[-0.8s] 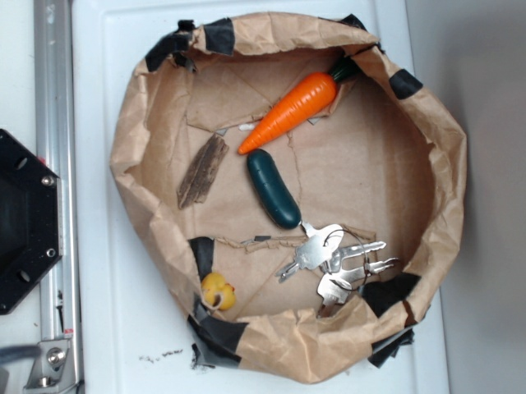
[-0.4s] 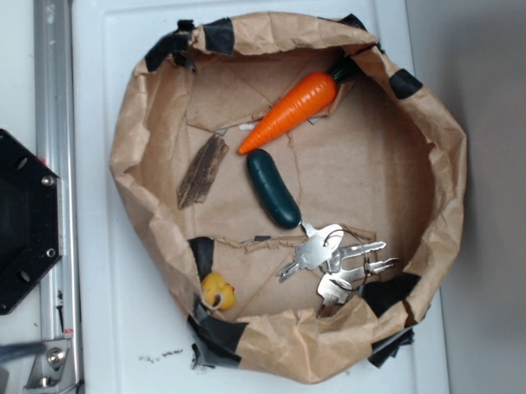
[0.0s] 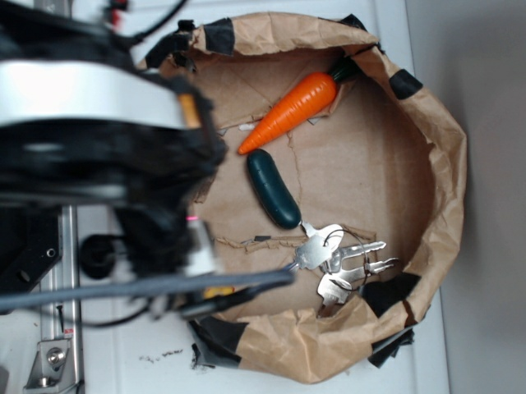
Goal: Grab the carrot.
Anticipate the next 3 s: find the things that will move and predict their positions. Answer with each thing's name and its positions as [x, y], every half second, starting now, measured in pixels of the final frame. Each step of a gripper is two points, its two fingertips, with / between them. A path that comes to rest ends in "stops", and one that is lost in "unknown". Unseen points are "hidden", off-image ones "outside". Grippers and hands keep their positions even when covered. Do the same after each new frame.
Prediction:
orange toy carrot: [296, 108] [296, 108] [296, 108] [307, 105] [318, 107] [320, 113] [330, 139]
dark green toy cucumber: [272, 189] [272, 189] [272, 189] [277, 195] [276, 201] [240, 182] [227, 172]
robot's right gripper: [146, 147]/[160, 259] [269, 123]/[299, 200] [271, 119]/[301, 196] [284, 114]/[323, 175] [310, 109]/[344, 168] [312, 107]/[320, 154] [313, 126]/[305, 181]

